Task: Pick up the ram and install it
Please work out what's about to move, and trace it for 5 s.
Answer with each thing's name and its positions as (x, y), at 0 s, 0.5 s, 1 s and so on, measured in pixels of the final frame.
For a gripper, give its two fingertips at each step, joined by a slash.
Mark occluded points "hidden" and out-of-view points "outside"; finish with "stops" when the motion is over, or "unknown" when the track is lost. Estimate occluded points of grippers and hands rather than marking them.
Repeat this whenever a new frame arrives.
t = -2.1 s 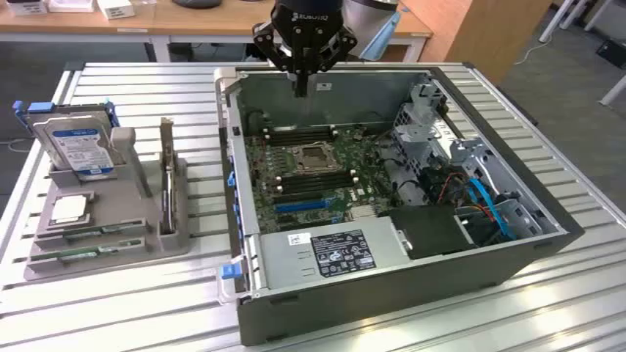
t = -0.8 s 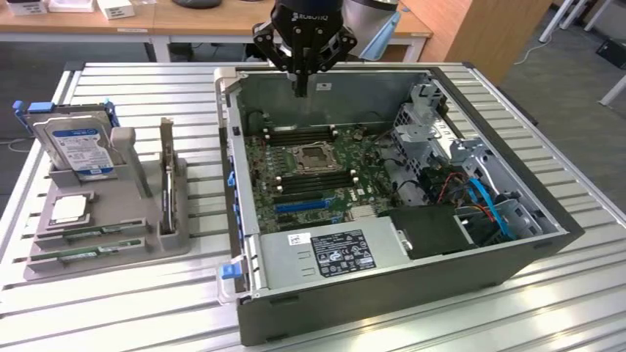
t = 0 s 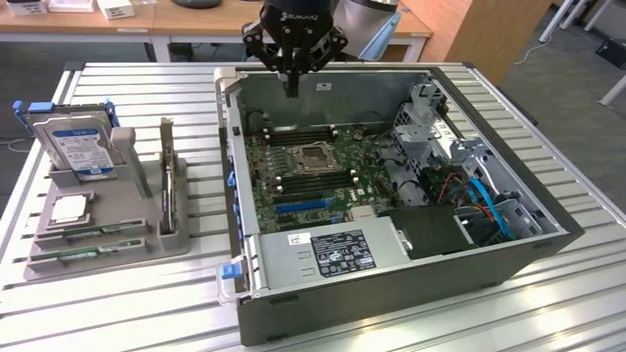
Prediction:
robot gripper: (290, 97)/(295, 97) (278, 97)/(284, 97) (266, 98)/(272, 98) (253, 98)/(259, 98) (239, 98)/(245, 98) (224, 99)/(229, 99) (210, 100)/(216, 100) (196, 100)/(202, 100) (182, 101)/(188, 101) (169, 101)/(175, 101) (156, 102)/(162, 102)

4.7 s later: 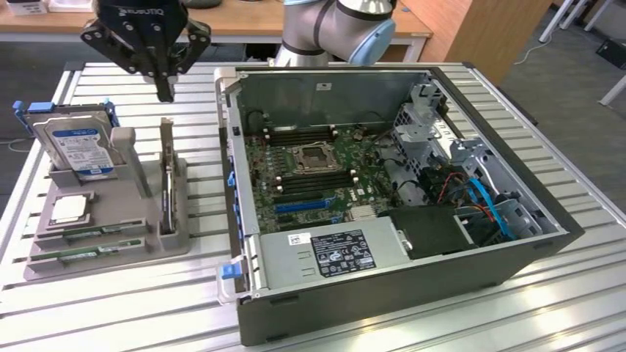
robot gripper: (163, 102)/(169, 102) (150, 102)/(156, 102) (138, 103)/(144, 103) (125, 104)/(131, 104) (113, 104)/(118, 104) (102, 105)/(108, 105) (93, 105)/(99, 105) (90, 105)/(96, 105) (86, 106)/(92, 106) (80, 106)/(86, 106) (74, 107)/(80, 107)

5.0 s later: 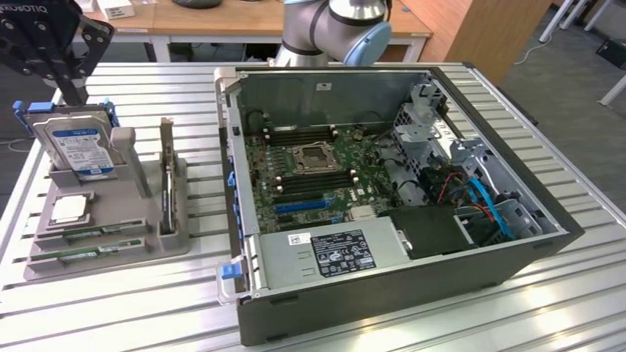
robot gripper: (74, 107)/(80, 107) (73, 107)/(79, 107) (73, 107)/(79, 107) (72, 107)/(78, 107) (71, 108)/(77, 108) (69, 113)/(75, 113) (67, 117)/(73, 117) (66, 120)/(72, 120) stops

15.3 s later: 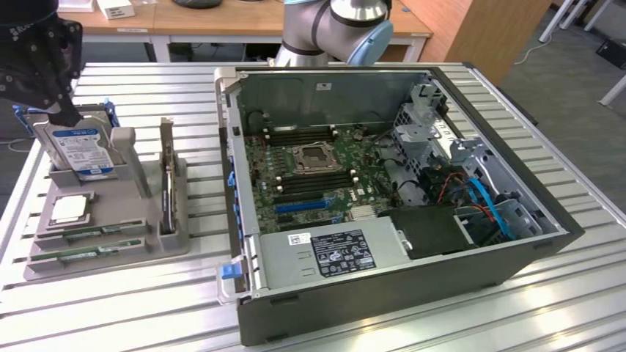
robot gripper: (66, 126)/(69, 122) (66, 126)/(69, 122) (65, 127)/(68, 123) (65, 127)/(67, 123) (65, 127)/(67, 123) (65, 127)/(66, 123) (64, 128)/(66, 124) (62, 131)/(64, 127) (63, 135)/(65, 131) (66, 139)/(68, 135) (68, 143)/(70, 139)

